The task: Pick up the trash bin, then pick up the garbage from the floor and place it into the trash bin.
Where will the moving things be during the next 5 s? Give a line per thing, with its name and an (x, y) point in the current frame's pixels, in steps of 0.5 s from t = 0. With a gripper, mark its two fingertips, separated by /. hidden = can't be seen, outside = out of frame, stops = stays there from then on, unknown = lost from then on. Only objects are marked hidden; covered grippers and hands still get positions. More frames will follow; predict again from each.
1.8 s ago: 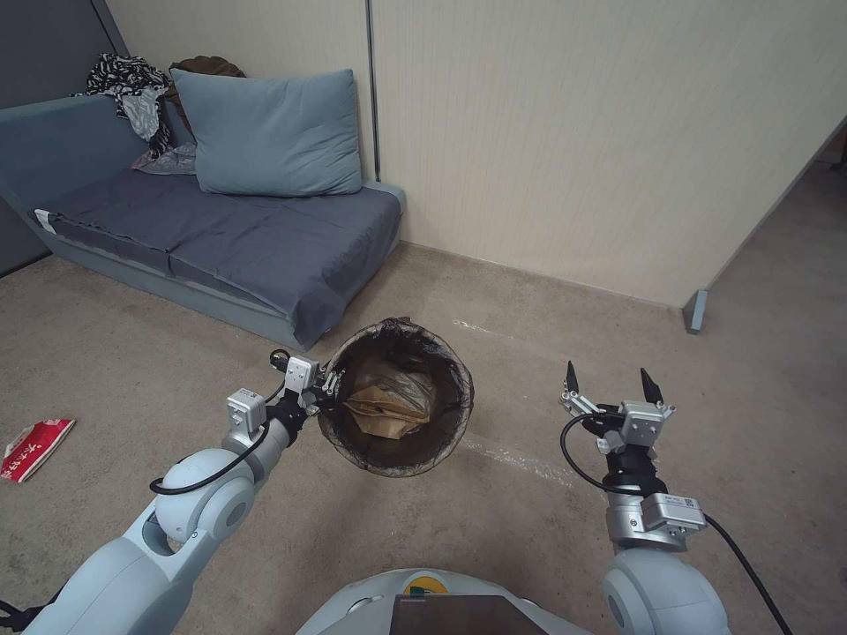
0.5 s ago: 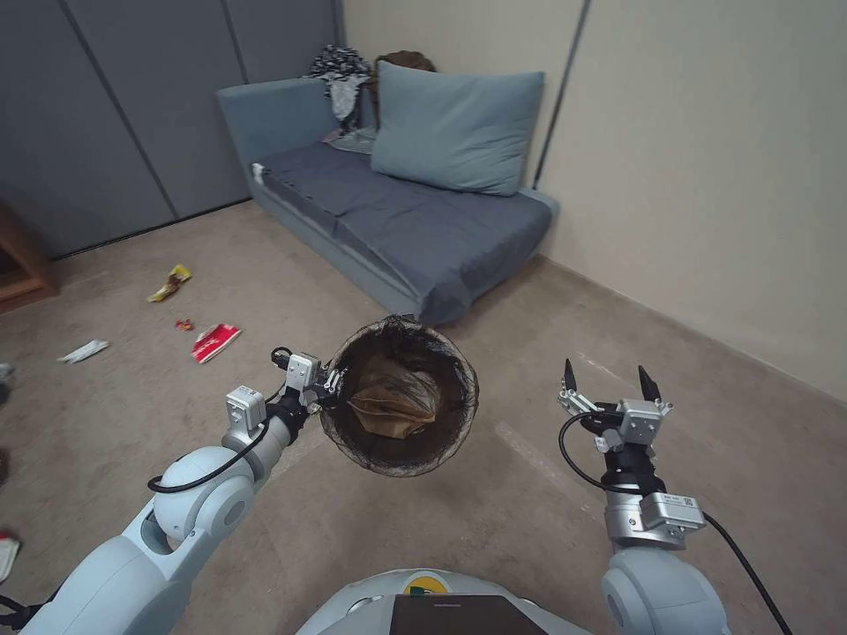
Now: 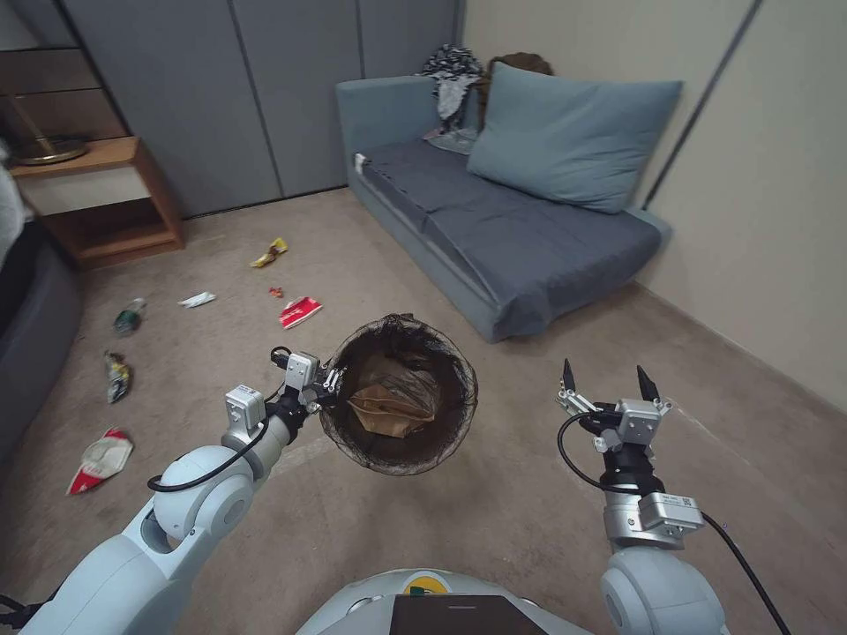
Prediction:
flattened red and white paper cup: (300, 312) (369, 298) (414, 296) (415, 296) (416, 296) (416, 301) (416, 307) (417, 312) hidden hidden hidden
robot's right gripper: (637, 369)/(568, 362) (637, 369)/(568, 362) (637, 369)/(568, 362) (638, 368)/(568, 360) (637, 367)/(567, 359) (630, 364)/(562, 358) (624, 364)/(557, 358) stops

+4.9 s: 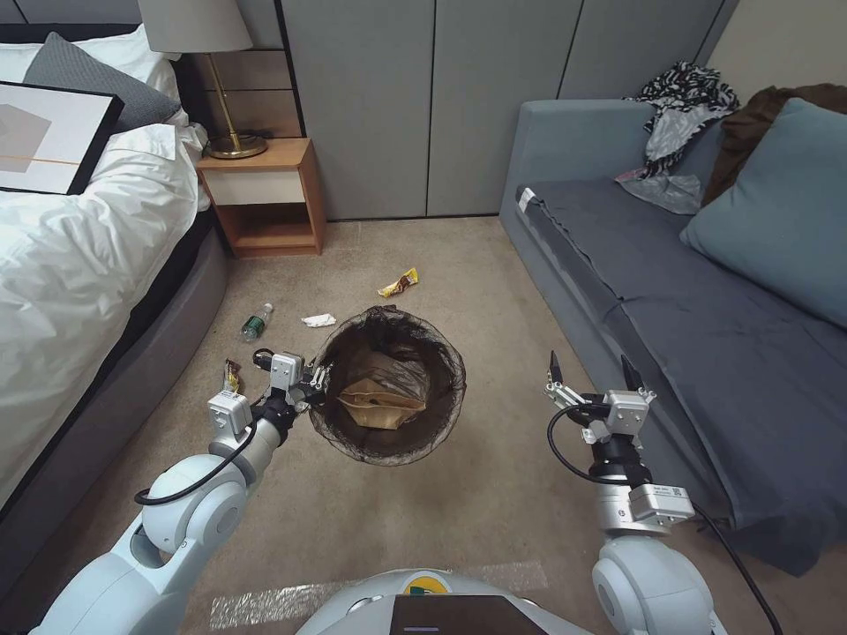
trash bin with black liner: (388, 385) (388, 385) (386, 384) (379, 381) (375, 378) (369, 377) stops
robot's left gripper: (338, 348)/(340, 348) (338, 347)/(340, 348) (338, 347)/(340, 348) (328, 344)/(330, 344) (325, 343)/(327, 344) (323, 343)/(325, 343) (315, 340)/(317, 340) stops
robot's right gripper: (621, 358)/(554, 354) (621, 359)/(555, 354) (620, 358)/(553, 354) (613, 358)/(547, 354) (605, 358)/(541, 356) (583, 360)/(523, 363) (550, 353)/(499, 370) (527, 371)/(487, 393) (514, 380)/(476, 405) (511, 384)/(474, 410) (491, 386)/(458, 417)

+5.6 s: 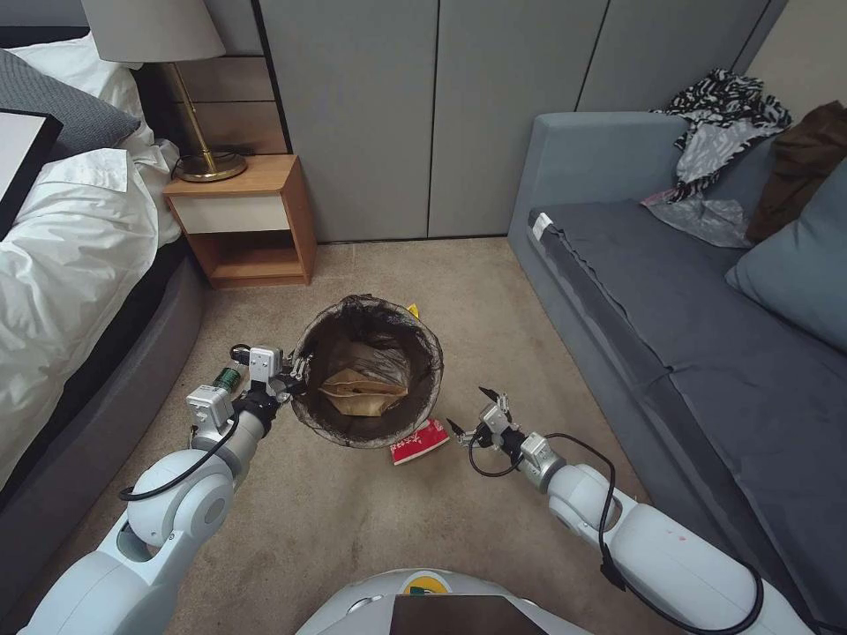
robot's right gripper: (480, 387)/(449, 417) (473, 395)/(443, 427) (470, 403)/(441, 434) (459, 408)/(433, 441) (449, 400)/(425, 433) (436, 406)/(415, 441) (433, 410)/(411, 445) (438, 413)/(417, 448) (439, 412)/(419, 446) (439, 408)/(419, 442) (431, 407)/(412, 440)

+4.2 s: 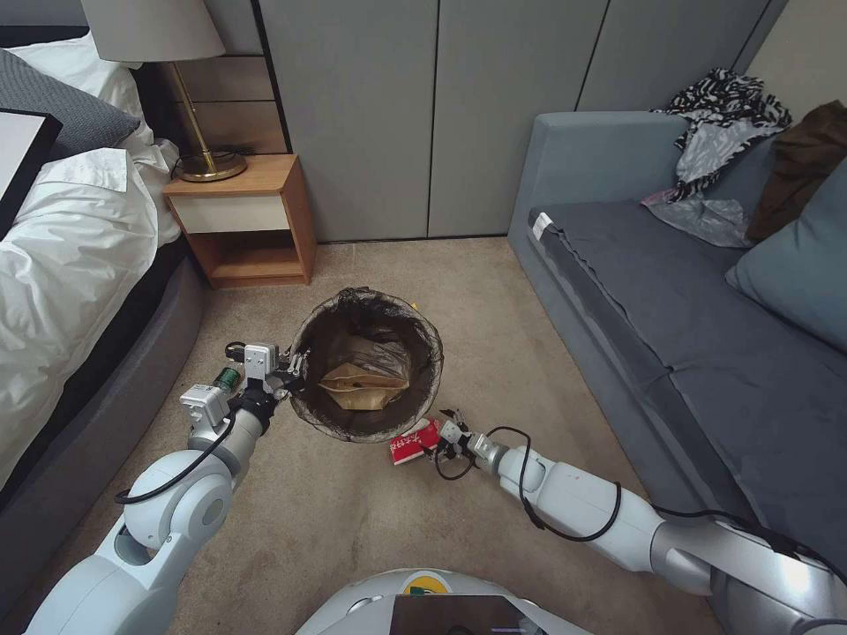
flattened red and white paper cup: (418, 440) (418, 440) (418, 440) (418, 440) (412, 441) (414, 439) (435, 398) (480, 335) (508, 283) (461, 288) (414, 294)
robot's right gripper: (439, 411)/(419, 445) (437, 407)/(418, 441) (426, 406)/(406, 440) (414, 411)/(396, 443) (408, 422)/(400, 435) (407, 421)/(407, 421) (425, 389)/(425, 389) (471, 341)/(471, 341) (521, 263)/(521, 263) (474, 249)/(474, 249) (427, 280)/(427, 280)

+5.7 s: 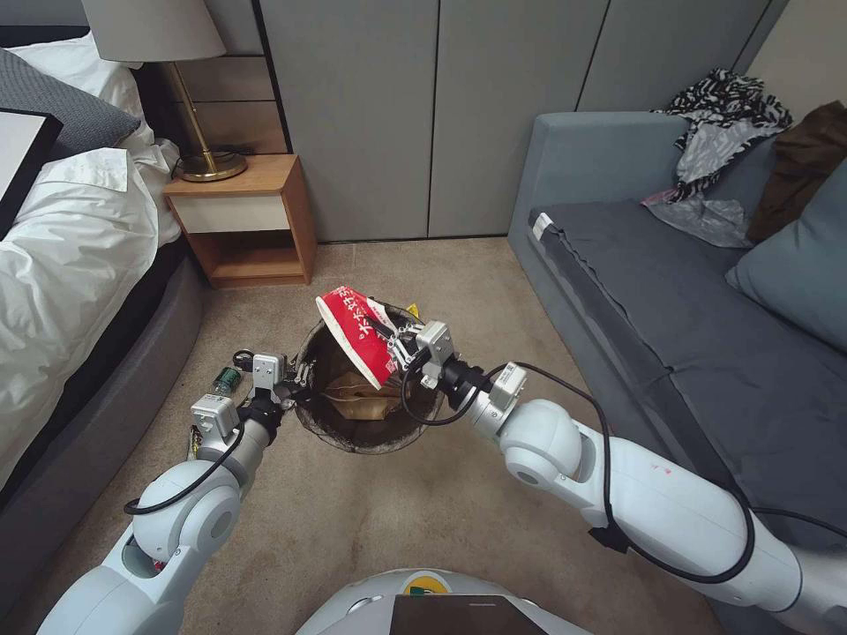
flattened red and white paper cup: (360, 335) (356, 353) (375, 366) (379, 374) (375, 372) stops
robot's right gripper: (370, 318)/(370, 318) (365, 338)/(365, 338) (376, 329)/(356, 348) (416, 285)/(371, 316) (527, 262)/(474, 274) (578, 302)/(520, 306) (580, 312)/(521, 316) (575, 312)/(517, 316) stops

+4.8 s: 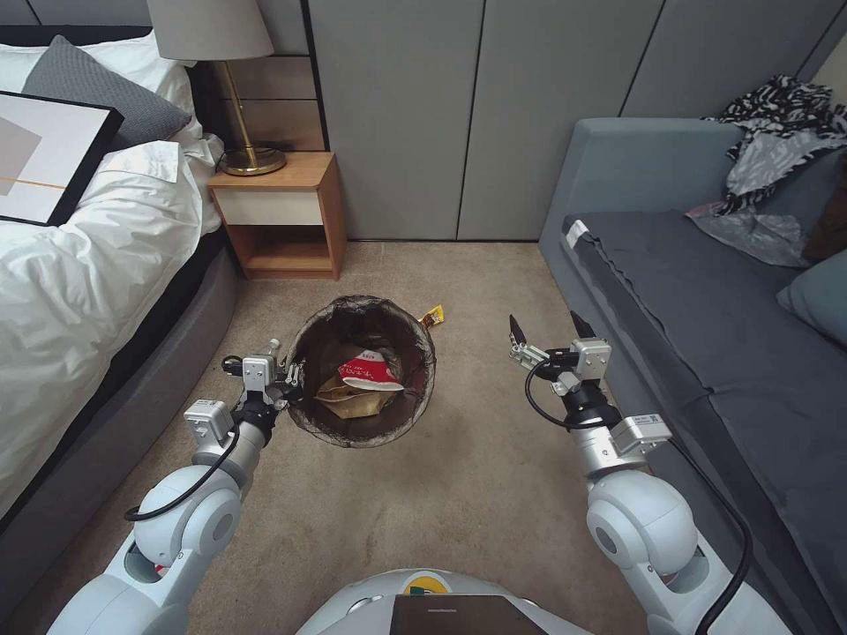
trash bin with black liner: (361, 372) (360, 371) (359, 370) (356, 369) (355, 373) (353, 384) (348, 384) (345, 382) (344, 385) (343, 388) (341, 397)
flattened red and white paper cup: (369, 372) (369, 371) (368, 371) (365, 370) (363, 374) (363, 385) (359, 384) (356, 382) (355, 385) (354, 388) (353, 397)
robot's left gripper: (307, 344)/(309, 344) (306, 343)/(309, 343) (307, 343)/(309, 343) (303, 341)/(306, 341) (299, 343)/(301, 343) (300, 353)/(302, 353) (294, 358)/(296, 358) (290, 357)/(293, 357) (288, 360)/(290, 360) (287, 360)/(289, 360) (287, 371)/(290, 371)
robot's right gripper: (572, 314)/(514, 317) (572, 313)/(514, 317) (571, 314)/(513, 317) (571, 317)/(513, 320) (571, 320)/(513, 322) (572, 314)/(515, 317) (565, 315)/(509, 318) (562, 318)/(507, 321) (535, 348)/(486, 359) (516, 372)/(472, 387) (479, 402)/(445, 426)

